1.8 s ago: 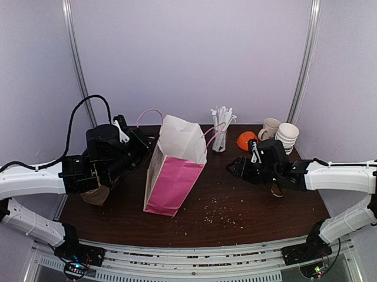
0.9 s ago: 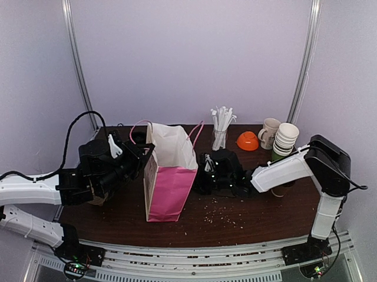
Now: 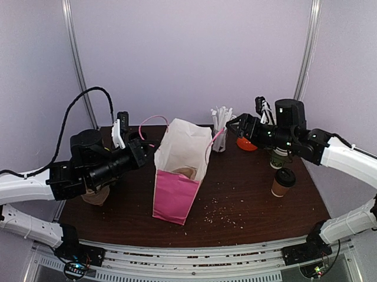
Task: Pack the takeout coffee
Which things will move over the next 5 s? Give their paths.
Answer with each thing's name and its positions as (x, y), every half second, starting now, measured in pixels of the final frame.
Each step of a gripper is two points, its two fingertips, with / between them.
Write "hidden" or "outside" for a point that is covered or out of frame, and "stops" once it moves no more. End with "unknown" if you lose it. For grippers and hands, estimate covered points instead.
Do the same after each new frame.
pink and white paper bag: (180, 172) (190, 178) (194, 180) (196, 182) (199, 187) (199, 183) (198, 170) (190, 168) (187, 168) (187, 170) (193, 178)
brown pulp cup carrier: (180, 184) (191, 190) (190, 191) (188, 187) (191, 185) (190, 180) (191, 167) (188, 177) hidden hidden hidden
robot's left gripper: (157, 143)/(158, 143) (173, 149)/(173, 149) (178, 154)/(179, 154) (182, 151)/(182, 151) (187, 173)/(187, 174) (186, 176)/(186, 176) (189, 154)/(190, 155) (173, 138)/(173, 138) (164, 146)/(165, 146) (152, 147)/(152, 147) (153, 154)/(154, 154)
robot's right gripper: (227, 125)/(242, 134) (211, 133)/(228, 133) (212, 153)/(219, 150) (219, 166)/(219, 166) (225, 171)/(226, 171) (226, 165)/(226, 164) (219, 142)/(219, 142) (216, 147)/(219, 145) (210, 155)/(227, 143) (243, 133)/(264, 130) (256, 153)/(278, 155)

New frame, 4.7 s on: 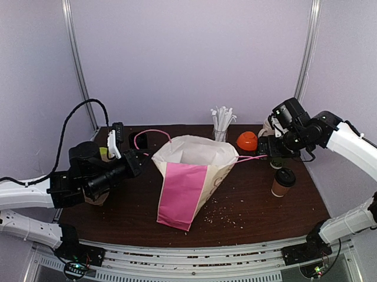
pink and white paper bag: (191, 178) (194, 178) (194, 177) (186, 176) (178, 174) (185, 175) (196, 178) (192, 179) (178, 179) stops
brown pulp cup carrier: hidden hidden (191, 189) (180, 186) (169, 182) (177, 186) (190, 192) (189, 193) (183, 193) stops
robot's left gripper: (151, 151)/(151, 151) (161, 155)/(161, 155) (175, 151)/(176, 151) (164, 141)/(165, 141) (165, 148)/(166, 148) (169, 137)/(170, 137) (175, 155)/(182, 156) (169, 145)/(187, 150) (158, 150)/(179, 157) (147, 140)/(170, 146) (150, 150)/(172, 158)
robot's right gripper: (257, 152)/(281, 151) (249, 147)/(270, 152) (246, 112)/(263, 123) (270, 150)/(293, 155) (266, 150)/(289, 155) (256, 128)/(275, 135) (248, 132)/(266, 138) (249, 137)/(267, 140) (248, 138)/(266, 141) stops

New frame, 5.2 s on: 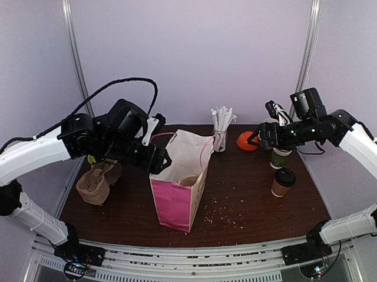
pink and white paper bag: (181, 179) (183, 173) (183, 164) (184, 167) (185, 171) (186, 174) stops
brown pulp cup carrier: (184, 193) (182, 185) (178, 174) (180, 178) (182, 182) (184, 185) stops
brown coffee cup with black lid: (283, 182) (283, 182) (283, 182) (283, 182) (283, 182) (283, 182) (283, 182) (283, 182) (283, 181) (275, 181) (257, 186)
robot's left gripper: (152, 155)/(170, 163) (165, 163)/(165, 164) (165, 146)/(165, 146) (168, 157)/(169, 158) (169, 158)/(170, 158) (169, 159)/(169, 159) stops
robot's right gripper: (248, 141)/(267, 143) (250, 140)/(268, 143) (262, 152)/(285, 151) (275, 166)/(298, 165) (274, 170)/(296, 171) (275, 172)/(297, 173) (273, 177)/(294, 179) (272, 178)/(293, 180) (273, 179)/(292, 180) (273, 171)/(291, 173) (244, 184)/(263, 181)

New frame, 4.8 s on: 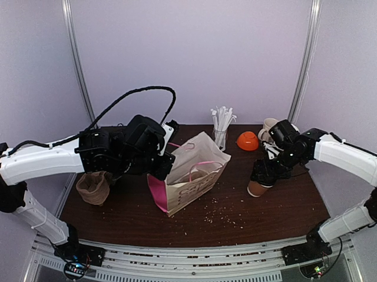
brown coffee cup with black lid: (260, 183) (251, 190) stops
robot's right gripper: (252, 178)/(271, 177) (239, 187)/(261, 184) (239, 186)/(261, 183) (249, 176)/(262, 174) (251, 185)/(257, 184) (252, 189)/(257, 188) (249, 187)/(257, 185) (242, 177)/(256, 173) (243, 183)/(256, 179) (244, 186)/(256, 182) (239, 183)/(258, 178)

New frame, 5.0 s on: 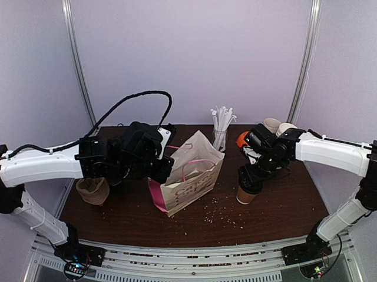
robot's right gripper: (240, 184)/(257, 178) (238, 177)/(260, 172) (238, 188)/(260, 182) (237, 189)/(258, 184) (236, 186)/(257, 181) (238, 188)/(259, 181) (237, 189)/(258, 181) stops

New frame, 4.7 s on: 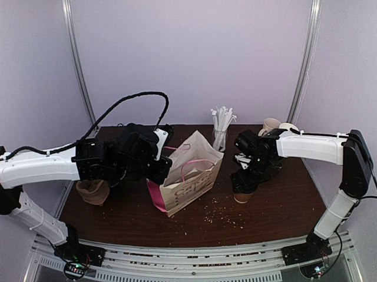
pink and white paper bag: (185, 175) (185, 175) (185, 175) (189, 175) (191, 174) (193, 173) (196, 173) (197, 178) (199, 179) (206, 183) (207, 182)
brown pulp cup carrier: (186, 185) (186, 185) (186, 185) (188, 185) (190, 184) (192, 183) (194, 182) (195, 182) (196, 179) (200, 182) (201, 181)
brown coffee cup with black lid: (244, 188) (246, 187) (249, 158) (238, 130) (228, 138) (221, 154) (218, 166) (219, 175) (226, 173) (228, 182) (230, 177)
robot's left gripper: (170, 164)/(170, 164) (170, 164)/(170, 165) (169, 163)/(169, 163) (173, 160)/(173, 160) (176, 159)/(177, 160) (180, 156)/(181, 156) (183, 156)/(184, 157) (189, 163)/(190, 163) (191, 162)/(192, 162) (205, 170)/(206, 171) (206, 173)/(207, 173)
robot's right gripper: (235, 191)/(254, 184) (236, 191)/(255, 184) (241, 159)/(261, 154) (235, 122)/(255, 120) (213, 138)/(233, 133) (206, 159)/(226, 151) (211, 169)/(231, 158) (214, 181)/(233, 169) (220, 181)/(238, 168) (224, 194)/(240, 178) (226, 188)/(244, 173)

